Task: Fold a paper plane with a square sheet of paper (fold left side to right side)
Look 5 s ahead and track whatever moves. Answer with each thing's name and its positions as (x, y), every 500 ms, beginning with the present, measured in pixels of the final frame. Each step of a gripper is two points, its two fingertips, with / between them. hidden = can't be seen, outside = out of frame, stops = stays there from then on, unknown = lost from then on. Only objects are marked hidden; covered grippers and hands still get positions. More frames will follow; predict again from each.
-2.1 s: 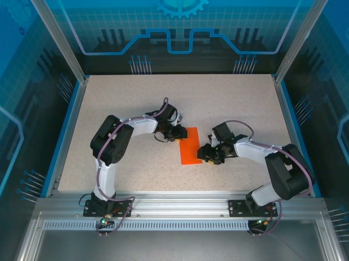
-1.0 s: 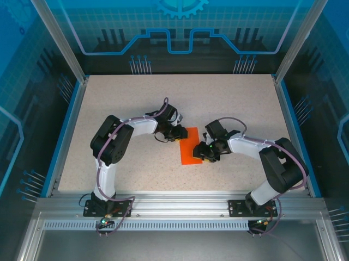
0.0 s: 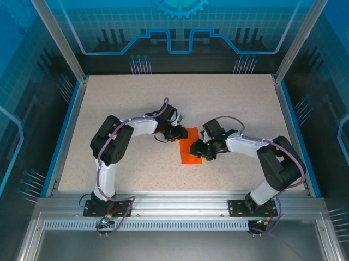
robot's left gripper: (182, 140)/(187, 139) (183, 140)/(187, 139) (182, 139)/(188, 138) (177, 139)/(186, 142) (191, 154)/(201, 164) (196, 156)/(206, 167) (197, 156)/(200, 160) (194, 157)/(195, 157) (193, 154)/(193, 154) (191, 151)/(191, 151) (187, 150)/(187, 150)
robot's right gripper: (191, 154)/(199, 157) (190, 150)/(198, 153) (191, 145)/(197, 147) (194, 144)/(197, 146) (195, 143)/(196, 143) (195, 143)/(196, 144) (195, 143)/(196, 144) (194, 141)/(199, 144) (203, 140)/(208, 142) (198, 161)/(198, 161) (198, 163)/(198, 163)

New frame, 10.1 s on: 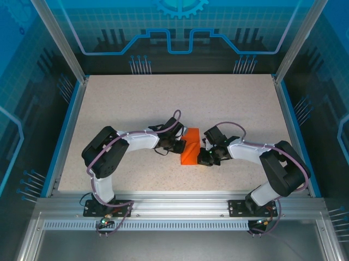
robot's left gripper: (182, 150)/(182, 150) (182, 150)/(182, 150) (182, 150)/(182, 150) (182, 149)/(182, 149) (182, 149)/(182, 149) (181, 149)/(183, 150) (184, 148)/(188, 149) (187, 159)/(190, 159) (185, 160)/(188, 160) (184, 161)/(186, 161) (184, 161)/(184, 161)
robot's right gripper: (199, 163)/(199, 163) (197, 155)/(197, 156) (190, 145)/(190, 145) (190, 147)/(190, 147) (192, 149)/(192, 149) stops

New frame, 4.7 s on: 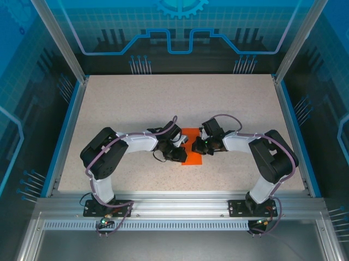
robot's right gripper: (193, 150)/(193, 150) (193, 149)/(193, 149) (189, 153)/(189, 153) (188, 155)/(188, 155) (189, 156)/(189, 156) (192, 154)/(192, 154) (197, 150)/(197, 150) (203, 146)/(203, 146) (195, 146)/(196, 146) (194, 150)/(194, 150) (194, 150)/(194, 150)

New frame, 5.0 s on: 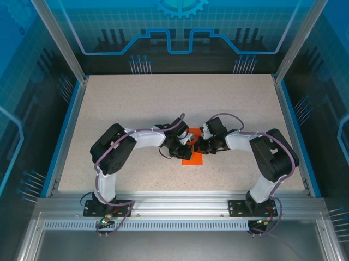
orange paper sheet: (193, 146) (193, 147) (193, 147) (193, 147) (194, 146) (194, 146) (194, 146) (194, 146) (195, 141) (194, 126) (189, 111)
robot's left gripper: (189, 159)/(189, 159) (188, 161)/(188, 161) (183, 163)/(183, 163) (178, 163)/(178, 163) (176, 154)/(182, 154) (184, 148)/(189, 148) (186, 147)/(187, 147) (185, 145)/(186, 145) (175, 140)/(182, 140) (167, 126)/(176, 122) (178, 120)/(182, 117)
robot's right gripper: (194, 150)/(194, 150) (195, 151)/(195, 151) (195, 151)/(195, 151) (195, 151)/(195, 151) (198, 139)/(204, 140) (203, 147)/(210, 148) (200, 149)/(207, 151) (191, 148)/(198, 151) (192, 145)/(193, 146) (195, 122)/(195, 122) (189, 117)/(189, 117)

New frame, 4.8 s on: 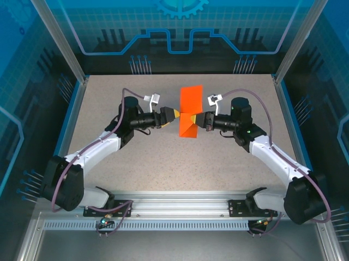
orange paper sheet: (190, 111) (187, 111) (181, 117) (173, 127) (174, 137) (177, 142) (178, 144) stops
robot's left gripper: (173, 119)/(179, 115) (180, 120)/(182, 118) (178, 123)/(178, 123) (171, 136)/(171, 136) (173, 141)/(173, 141) (180, 148)/(180, 148) (183, 149)/(192, 149) (171, 135)/(181, 132) (164, 143)/(172, 139) (166, 147)/(174, 143) (167, 148)/(174, 144)
robot's right gripper: (191, 118)/(192, 118) (188, 116)/(188, 116) (194, 121)/(198, 121) (225, 132)/(245, 135) (233, 138)/(254, 143) (232, 140)/(252, 145) (226, 141)/(245, 145) (210, 143)/(222, 146) (186, 133)/(195, 135) (182, 133)/(189, 134) (181, 132)/(188, 133)

